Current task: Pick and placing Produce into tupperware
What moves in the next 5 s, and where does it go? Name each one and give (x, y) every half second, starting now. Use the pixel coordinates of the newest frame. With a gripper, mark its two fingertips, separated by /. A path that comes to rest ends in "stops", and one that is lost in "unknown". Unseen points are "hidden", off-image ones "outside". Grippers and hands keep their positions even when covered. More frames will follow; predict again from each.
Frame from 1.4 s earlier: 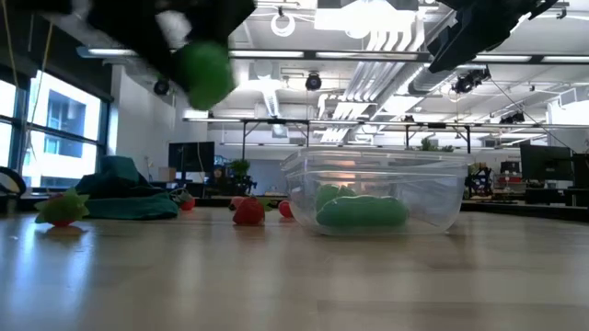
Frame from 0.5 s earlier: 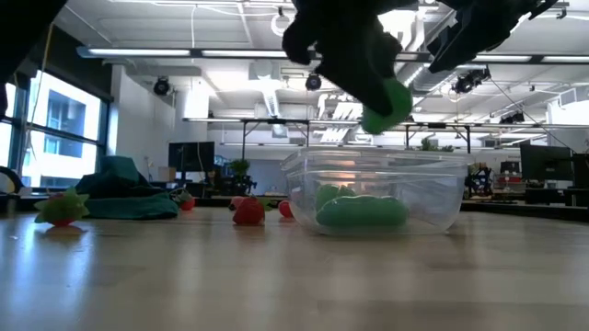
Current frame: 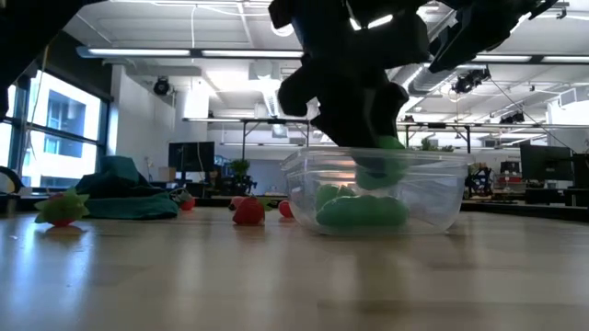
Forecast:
green toy vegetable: (380, 164) (378, 175) (375, 186) (373, 198) stops
robot's left gripper: (396, 167)/(379, 172) (390, 172)/(373, 177) (391, 168)/(371, 173) (364, 87)/(350, 77) (298, 52)/(285, 40) (246, 88)/(238, 79) (249, 148)/(246, 144) (263, 190)/(263, 191) (256, 201)/(254, 206) (261, 210)/(257, 217) (264, 209)/(260, 217)

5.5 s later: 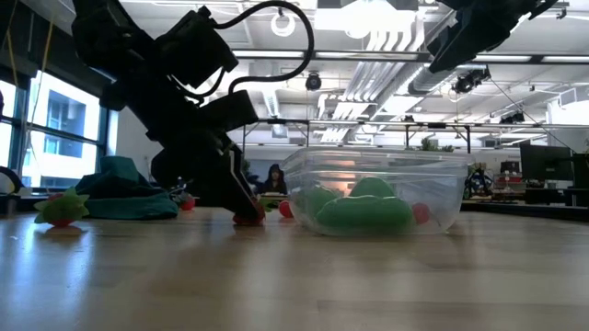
green toy vegetable: (373, 198) (373, 198) (375, 198) (378, 198) (378, 198) (378, 198) (376, 198) (375, 198) (375, 198) (369, 197) (360, 197)
clear plastic container: (376, 191) (376, 191) (379, 191) (382, 191) (383, 191) (383, 191) (381, 191) (380, 191) (380, 191) (373, 191) (364, 190)
red toy strawberry: (249, 211) (249, 211) (274, 153) (299, 95) (325, 104) (333, 154) (328, 169) (324, 171) (324, 190) (317, 204) (305, 204)
green toy cucumber: (364, 213) (364, 213) (365, 213) (366, 213) (366, 213) (366, 213) (364, 213) (363, 213) (362, 214) (355, 214) (344, 214)
robot's left gripper: (263, 211)/(260, 216) (263, 211)/(261, 215) (270, 170)/(269, 172) (300, 95)/(301, 96) (354, 127)/(352, 127) (351, 167)/(347, 168) (333, 174)/(326, 173) (331, 174)/(324, 173) (331, 175)/(321, 172) (328, 169)/(316, 166) (315, 170)/(299, 167)

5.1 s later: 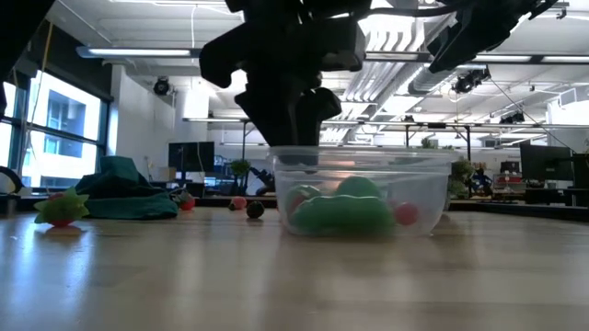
robot's left gripper: (310, 171)/(294, 168) (312, 145)/(298, 143) (283, 84)/(278, 82) (254, 123)/(251, 121) (246, 168)/(244, 165) (240, 184)/(238, 183) (235, 190)/(232, 190) (242, 195)/(239, 196) (241, 195)/(239, 196) (242, 201)/(239, 201) (240, 201)/(237, 202)

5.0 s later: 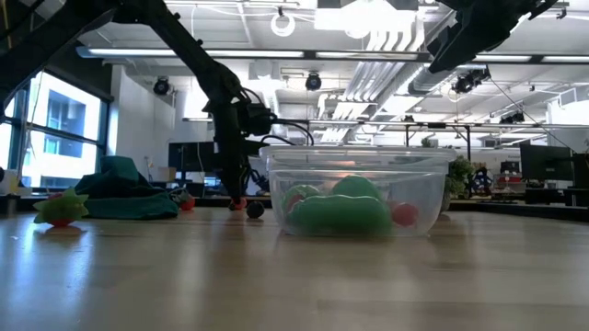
pink round toy fruit: (238, 203) (238, 203) (238, 203) (238, 203) (254, 174) (283, 130) (311, 107) (329, 137) (322, 167) (315, 184) (316, 184)
robot's left gripper: (240, 201)/(237, 202) (240, 201)/(237, 202) (240, 208)/(239, 208) (240, 208)/(239, 208) (255, 185)/(254, 184) (289, 127)/(286, 126) (318, 103)/(312, 101) (341, 141)/(336, 139) (338, 166)/(332, 164) (334, 168)/(325, 166) (283, 126)/(282, 122)

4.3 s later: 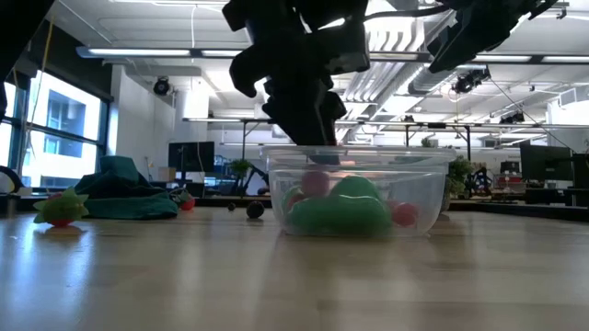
robot's left gripper: (336, 168)/(327, 165) (324, 135)/(318, 131) (246, 131)/(247, 129) (206, 162)/(208, 159) (193, 186)/(197, 183) (188, 189)/(191, 187) (191, 193)/(194, 191) (188, 194)/(192, 192) (183, 207)/(187, 205) (185, 206)/(189, 205) (189, 206)/(192, 205)

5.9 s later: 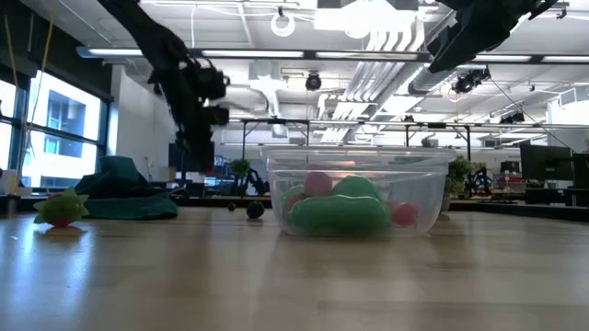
red toy strawberry: (202, 165) (258, 97) (302, 92) (329, 132) (328, 161) (328, 176) hidden hidden hidden hidden hidden
robot's left gripper: (209, 170)/(211, 168) (265, 100)/(264, 98) (310, 89)/(309, 89) (339, 133)/(335, 133) (337, 169)/(331, 169) (336, 170)/(330, 169) (336, 134)/(330, 131) (285, 107)/(280, 102) (268, 137)/(261, 133) (257, 176)/(249, 176) (257, 180)/(250, 182)

